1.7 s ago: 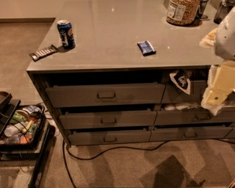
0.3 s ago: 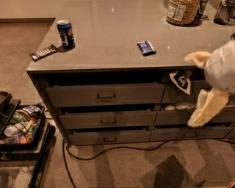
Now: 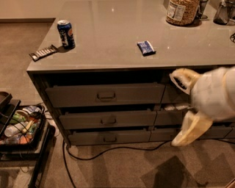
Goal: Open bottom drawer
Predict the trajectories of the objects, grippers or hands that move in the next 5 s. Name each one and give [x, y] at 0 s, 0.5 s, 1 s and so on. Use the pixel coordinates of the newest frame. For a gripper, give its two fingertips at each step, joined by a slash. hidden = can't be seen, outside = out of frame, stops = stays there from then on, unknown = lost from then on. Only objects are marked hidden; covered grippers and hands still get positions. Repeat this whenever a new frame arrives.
robot gripper with yellow fingers: [171, 73]/[173, 144] [158, 86]/[154, 156] [149, 96]/[142, 160] [143, 104]/[133, 161] [141, 105]/[129, 158] [140, 105]/[128, 156] [151, 113]/[133, 157] [165, 123]/[141, 159] [168, 124]/[143, 159] [168, 131]/[152, 173] [167, 132]/[156, 176]

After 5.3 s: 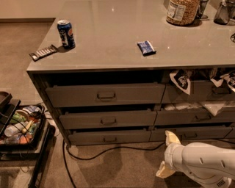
robot gripper with yellow fingers: [166, 131]/[156, 175] [163, 128]/[161, 170] [160, 130]/[163, 171] [157, 135]/[164, 174] [156, 137]/[165, 176] [154, 133]/[159, 170] [149, 128]/[150, 163] [147, 128]/[149, 163] [143, 128]/[145, 162] [137, 129]/[139, 161] [133, 131]/[135, 162]

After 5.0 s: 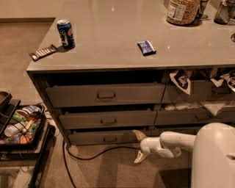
robot gripper with yellow fingers: [133, 131]/[135, 162] [128, 133]/[128, 163] [124, 134]/[123, 164] [124, 132]/[123, 161] [126, 127]/[125, 155] [128, 126]/[125, 152] [128, 127]/[124, 153] [128, 126]/[124, 151] [128, 126]/[124, 149] [128, 126]/[123, 147] [127, 126]/[122, 144]

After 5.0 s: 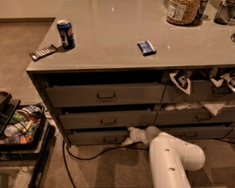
gray drawer with handle: [109, 137] [109, 137] [109, 137] [109, 137] [109, 137] [109, 138] [109, 138] [109, 141] [109, 143] stops
robot gripper with yellow fingers: [127, 126]/[122, 144] [124, 129]/[122, 140] [123, 130]/[122, 138] [123, 130]/[122, 138] [123, 130]/[122, 138] [123, 131]/[122, 140] [123, 131]/[122, 140] [124, 136]/[122, 144] [125, 143]/[123, 149] [125, 145]/[123, 154] [125, 144]/[122, 160]

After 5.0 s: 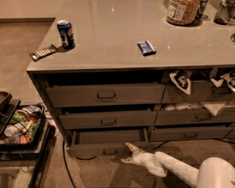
robot gripper with yellow fingers: [125, 144]/[122, 160] [128, 139]/[123, 165] [129, 138]/[123, 167] [129, 138]/[123, 167] [129, 136]/[123, 166] [128, 137]/[123, 163] [125, 142]/[122, 156] [124, 146]/[123, 151] [124, 145]/[123, 147] [124, 141]/[123, 143] [124, 137]/[123, 139]

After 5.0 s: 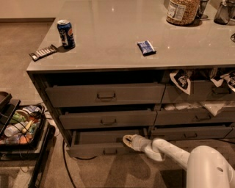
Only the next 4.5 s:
gray drawer with handle: [109, 143] [109, 143] [109, 143] [109, 143] [109, 143] [110, 144] [110, 146] stops
robot gripper with yellow fingers: [124, 137]/[123, 139] [124, 136]/[123, 138] [123, 134]/[123, 136] [122, 133]/[122, 135] [123, 135]/[122, 137] [124, 138]/[123, 140] [123, 141]/[122, 143] [122, 143]/[122, 145] [122, 146]/[122, 148] [122, 147]/[122, 149]

